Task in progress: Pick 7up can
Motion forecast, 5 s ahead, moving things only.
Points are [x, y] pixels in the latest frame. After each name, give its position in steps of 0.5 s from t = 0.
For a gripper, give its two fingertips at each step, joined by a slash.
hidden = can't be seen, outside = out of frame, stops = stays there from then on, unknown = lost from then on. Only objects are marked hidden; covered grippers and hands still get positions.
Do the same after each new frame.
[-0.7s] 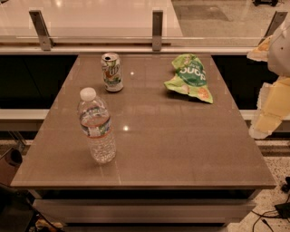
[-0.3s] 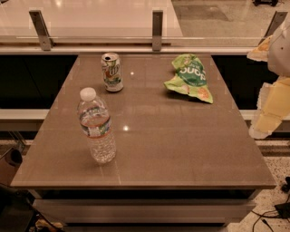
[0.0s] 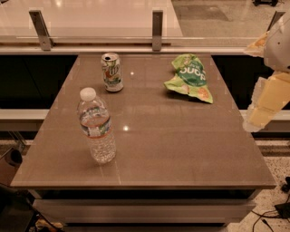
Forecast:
robot gripper: [248, 127]/[245, 51] [230, 125]/[235, 52] [208, 125]/[222, 56] [182, 119]/[205, 59] [167, 112]/[194, 59] [156, 104]/[186, 57] [145, 96]/[178, 55] [136, 95]/[169, 56] [127, 94]/[160, 56] [119, 91]/[153, 56] [111, 87]/[146, 54]

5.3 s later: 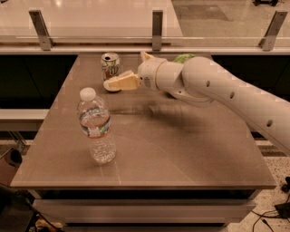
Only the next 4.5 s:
7up soda can: [112, 72] [112, 72] [112, 72] [112, 72] [110, 73] [109, 73] [107, 74] [109, 68] [112, 58] [111, 48]
robot gripper: [106, 85]/[142, 53] [103, 83]/[138, 53] [99, 83]/[135, 54] [98, 81]/[127, 56] [98, 74]/[116, 59] [98, 73]/[113, 61] [97, 74]/[111, 61] [98, 68]/[113, 55] [101, 57]/[116, 43] [100, 48]/[116, 34]

